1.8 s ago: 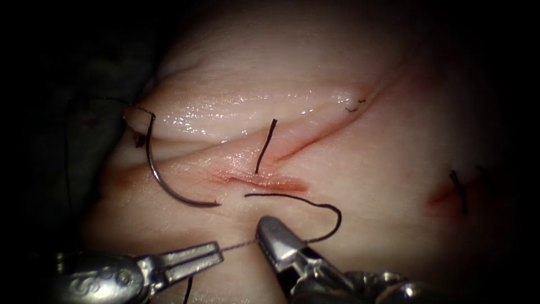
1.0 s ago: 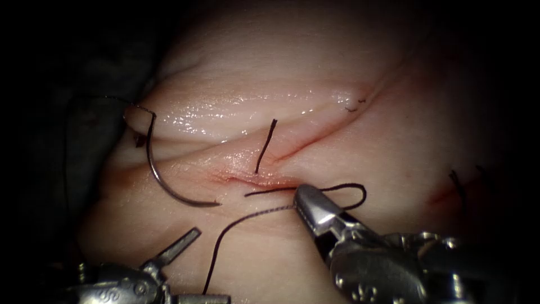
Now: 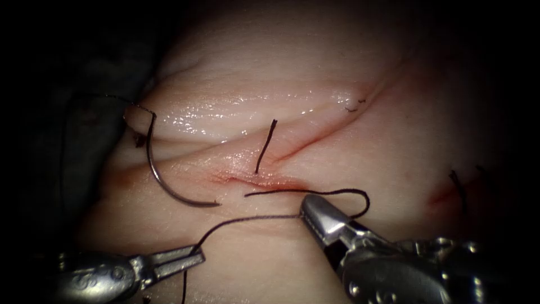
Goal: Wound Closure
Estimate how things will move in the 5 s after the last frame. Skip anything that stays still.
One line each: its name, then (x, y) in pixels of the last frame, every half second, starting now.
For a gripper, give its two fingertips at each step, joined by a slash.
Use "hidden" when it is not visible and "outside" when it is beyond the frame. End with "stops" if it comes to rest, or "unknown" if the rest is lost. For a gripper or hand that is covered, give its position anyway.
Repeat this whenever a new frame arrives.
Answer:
black suture thread: (192, 204) (173, 201) (169, 194) (171, 174) (173, 162) (179, 165) (177, 173) (174, 170) (176, 163) (179, 156) (180, 157)
left gripper: (199, 247)/(203, 258) (145, 221)/(150, 233) (143, 219)/(147, 231) (168, 180)/(174, 190) (194, 157)/(202, 165) (218, 179)/(224, 187) (217, 223)/(224, 232) (201, 202)/(208, 214) (202, 162)/(208, 174) (214, 132)/(219, 144) (221, 144)/(225, 154)
right gripper: (303, 204)/(310, 197) (326, 270)/(357, 208) (348, 150)/(352, 137) (279, 167)/(281, 155) (229, 182)/(230, 170) (208, 166)/(212, 155) (207, 175)/(231, 114) (207, 192)/(227, 134) (206, 217)/(217, 160) (205, 236)/(207, 184) (207, 231)/(209, 183)

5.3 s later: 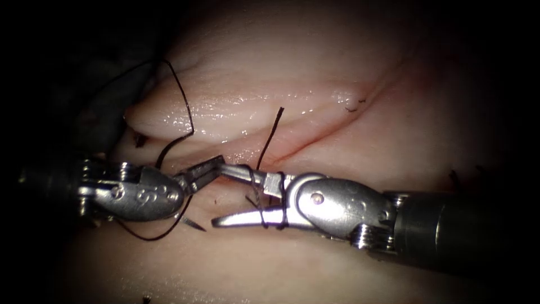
black suture thread: (182, 159) (184, 166) (187, 171) (186, 167) (186, 163) (187, 160) (189, 157) (187, 156) (181, 142) (181, 108) (186, 86)
left gripper: (220, 158)/(224, 168) (238, 196)/(242, 205) (238, 225)/(244, 233) (235, 208)/(241, 218) (234, 192)/(239, 203) (237, 180)/(243, 191) (241, 169)/(246, 179) (240, 169)/(245, 179) (228, 117)/(232, 128) (212, 13)/(214, 23) outside
right gripper: (213, 222)/(219, 167) (223, 231)/(228, 171) (228, 225)/(236, 165) (234, 202)/(251, 146) (240, 180)/(264, 131) (247, 166)/(272, 126) (253, 152)/(279, 122) (248, 133)/(255, 125) (239, 161)/(247, 153) (239, 187)/(248, 180) (229, 187)/(237, 180)

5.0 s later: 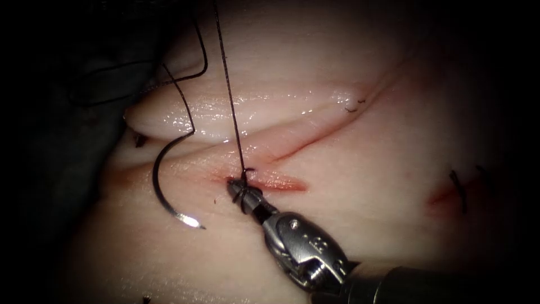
black suture thread: (186, 86) (194, 80) (204, 84) (209, 87) (213, 90) (214, 94) (217, 98) (214, 106) (206, 122) (200, 141) (193, 140)
left gripper: outside outside outside outside outside outside outside (200, 15)/(205, 25) (198, 75)/(202, 85) (195, 157)/(197, 168) (202, 141)/(204, 151)
right gripper: (229, 187)/(237, 180) (229, 213)/(237, 206) (240, 201)/(248, 195) (235, 208)/(241, 201) (233, 216)/(237, 208) (233, 225)/(238, 217) (232, 239)/(243, 223) (257, 221)/(272, 202) (263, 174)/(268, 165) (245, 135)/(250, 125) (223, 156)/(226, 146)

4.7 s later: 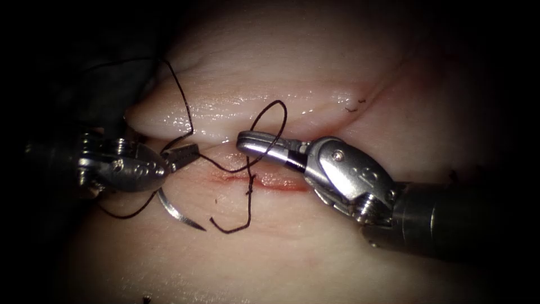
black suture thread: (194, 141) (193, 140) (189, 138) (183, 135) (181, 137) (181, 139) (181, 141) (165, 162) (160, 199) (164, 210) (177, 220)
left gripper: (197, 146)/(199, 156) (205, 137)/(207, 147) (209, 115)/(211, 126) (185, 81)/(188, 91) (176, 78)/(179, 88) (172, 82)/(175, 92) (168, 86)/(170, 95) (139, 162)/(143, 171) (116, 275)/(121, 281) outside outside
right gripper: (237, 145)/(240, 134) (214, 163)/(216, 153) (202, 193)/(202, 183) (205, 218)/(203, 209) (208, 227)/(207, 217) (211, 232)/(210, 223) (215, 238)/(214, 229) (221, 212)/(221, 203) (231, 184)/(232, 175) (236, 173)/(236, 164) (240, 167)/(240, 158)

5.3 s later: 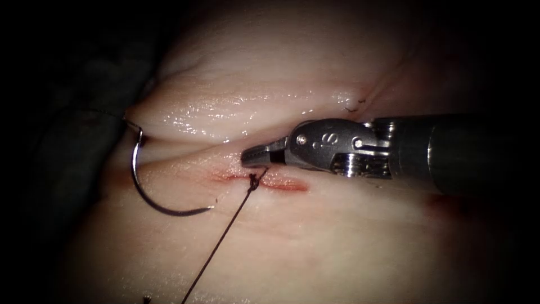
curved suture needle: (148, 193) (146, 201) (144, 203) stops
black suture thread: (186, 226) (202, 232) (207, 231) (212, 224) (226, 214) (217, 217) (203, 214) (192, 199) (182, 184) (189, 192) (196, 200)
left gripper: outside outside outside outside outside outside outside outside (166, 129)/(167, 142) (195, 141)/(196, 152) (209, 168)/(211, 178)
right gripper: (242, 163)/(243, 155) (233, 157)/(234, 148) (236, 153)/(238, 137) (249, 147)/(258, 101) (288, 142)/(305, 94) (276, 160)/(290, 125) (225, 152)/(229, 142) (209, 174)/(213, 163) (194, 196)/(196, 185) (194, 186)/(197, 175) (205, 166)/(210, 155)

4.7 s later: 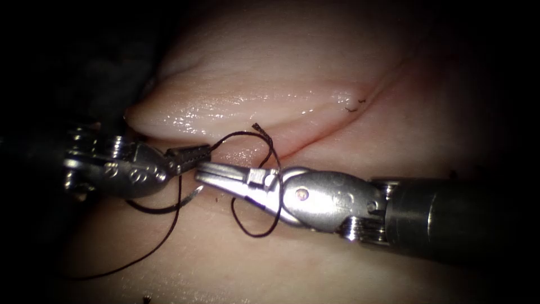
black suture thread: (193, 197) (198, 202) (201, 204) (204, 202) (206, 199) (205, 199) (200, 200) (182, 181) (161, 152) (167, 137) (171, 124)
left gripper: (209, 148)/(211, 158) (209, 182)/(210, 192) (212, 202)/(214, 213) (222, 198)/(224, 209) (228, 191)/(230, 202) (224, 189)/(226, 201) (211, 179)/(214, 191) (181, 124)/(184, 134) (153, 53)/(156, 62) (171, 30)/(175, 39) (178, 17)/(182, 25)
right gripper: (197, 177)/(200, 165) (211, 159)/(217, 148) (223, 151)/(237, 135) (236, 149)/(258, 127) (245, 142)/(273, 120) (251, 139)/(269, 124) (248, 141)/(255, 135) (245, 152)/(252, 146) (247, 166)/(255, 160) (245, 191)/(253, 185) (241, 201)/(248, 195)

